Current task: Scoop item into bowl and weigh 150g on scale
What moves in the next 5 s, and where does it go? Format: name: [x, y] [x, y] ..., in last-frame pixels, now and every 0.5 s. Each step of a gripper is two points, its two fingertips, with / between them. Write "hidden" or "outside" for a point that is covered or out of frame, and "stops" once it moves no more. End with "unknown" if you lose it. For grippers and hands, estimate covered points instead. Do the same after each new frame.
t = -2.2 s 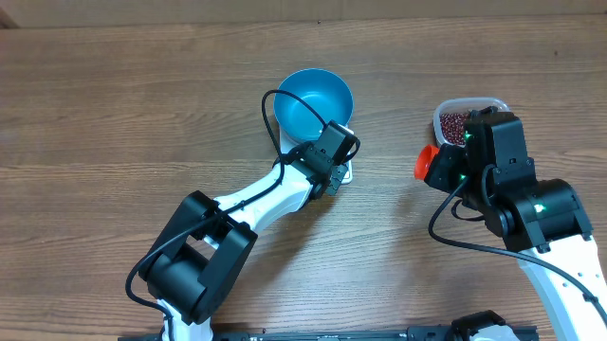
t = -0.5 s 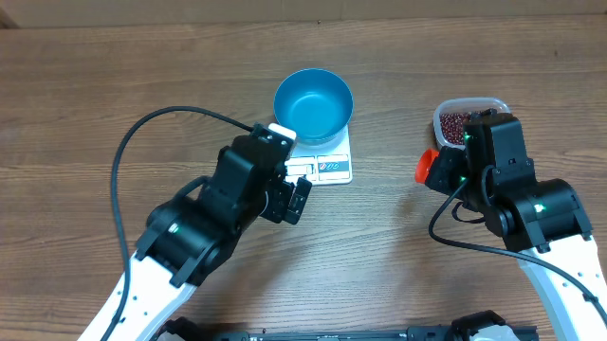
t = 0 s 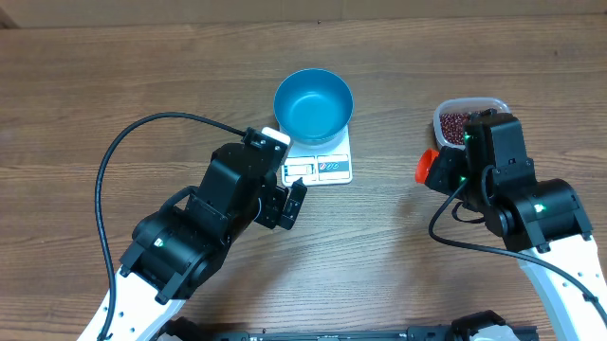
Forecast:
orange measuring scoop: [431, 168] [431, 168] [431, 167] [431, 165] [431, 165] [431, 164] [438, 162] [468, 145] [484, 130] stops
robot's right gripper: [442, 165]/[442, 165] [441, 164]/[441, 164] [441, 163]/[441, 163] [441, 163]/[441, 163] [441, 162]/[441, 163] [441, 162]/[441, 162] [442, 162]/[442, 162] [488, 144]/[488, 144] [483, 126]/[484, 126] [486, 123]/[486, 123] [488, 117]/[488, 117]

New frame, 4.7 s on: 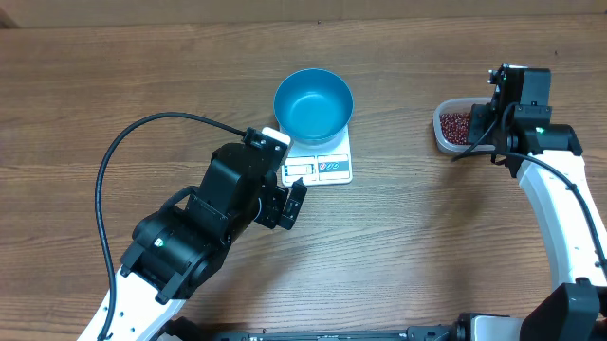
orange measuring scoop: [487, 126] [485, 126] [486, 127] [503, 127] [500, 127] [492, 126] [486, 125] [482, 126] [479, 126] stops
robot's right gripper: [487, 120]/[488, 120] [485, 120]/[485, 120] [491, 124]/[491, 124] [503, 128]/[503, 128] [498, 129]/[498, 129] [490, 132]/[490, 132] [481, 136]/[481, 136] [475, 138]/[476, 138] stops

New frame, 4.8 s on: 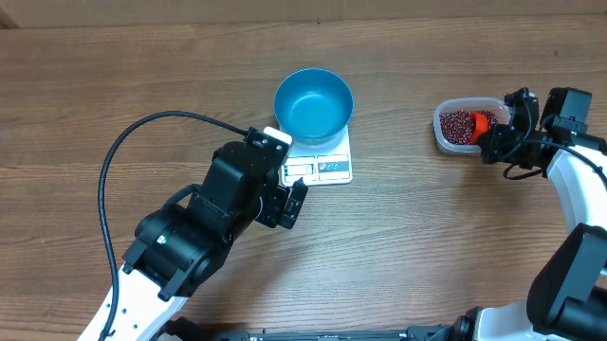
orange measuring scoop: [480, 129] [474, 129] [469, 129] [466, 128] [464, 127] [463, 127] [465, 127] [469, 127] [470, 126] [470, 126] [482, 123]
robot's right gripper: [478, 140]/[478, 140] [472, 141]/[472, 141] [467, 141]/[467, 141] [463, 141]/[463, 141] [459, 142]/[459, 142] [458, 141]/[458, 141] [462, 141]/[462, 141] [468, 141]/[468, 141] [466, 140]/[466, 140] [473, 141]/[473, 141] [490, 140]/[490, 140]

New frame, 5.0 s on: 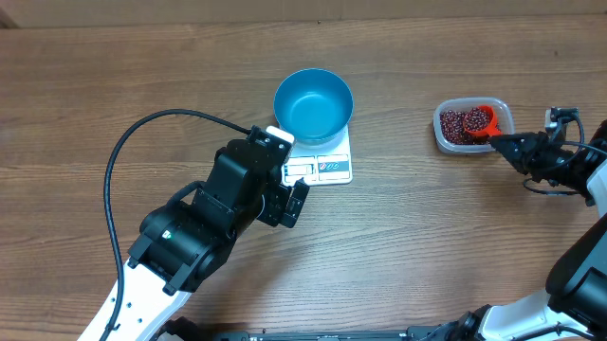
orange measuring scoop: [482, 123] [472, 114] [461, 106] [431, 101] [387, 99] [343, 96] [332, 95] [331, 93] stops
robot's right gripper: [490, 140]/[490, 140] [487, 135]/[487, 135] [485, 127]/[485, 127] [431, 127]/[431, 127] [372, 117]/[372, 117] [355, 111]/[355, 111] stops

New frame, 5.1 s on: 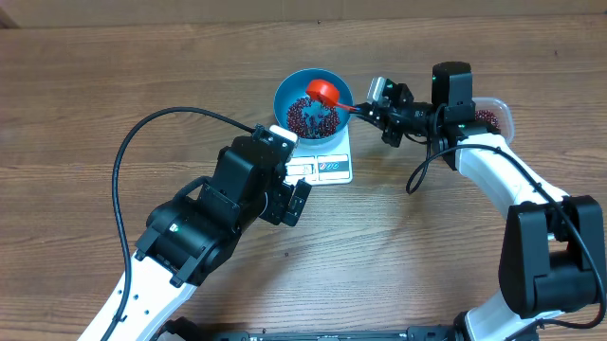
orange measuring scoop: [326, 95] [331, 83] [399, 81] [471, 88] [487, 119] [480, 128] [483, 126] [481, 127] [478, 128] [489, 128] [483, 128]
robot's right gripper: [354, 107]/[354, 107] [357, 97]/[357, 97] [397, 85]/[397, 85] [484, 122]/[484, 122] [493, 138]/[493, 138] [480, 146]/[480, 146] [481, 139]/[484, 139] [481, 137]/[486, 137] [487, 137]/[487, 137] [497, 138]/[497, 138] [489, 141]/[489, 141]

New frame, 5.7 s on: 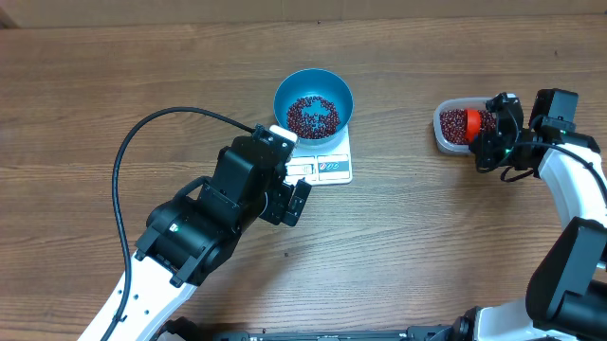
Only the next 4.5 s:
orange measuring scoop: [473, 128] [470, 129] [467, 130] [466, 130] [465, 130] [466, 128] [474, 126] [480, 121] [474, 116] [421, 109]
robot's right gripper: [471, 146]/[471, 146] [465, 145]/[465, 145] [466, 147]/[466, 147] [467, 147]/[467, 147] [467, 146]/[467, 146] [466, 144]/[466, 144] [485, 143]/[485, 143] [492, 141]/[492, 141] [488, 141]/[488, 141] [447, 130]/[447, 130]

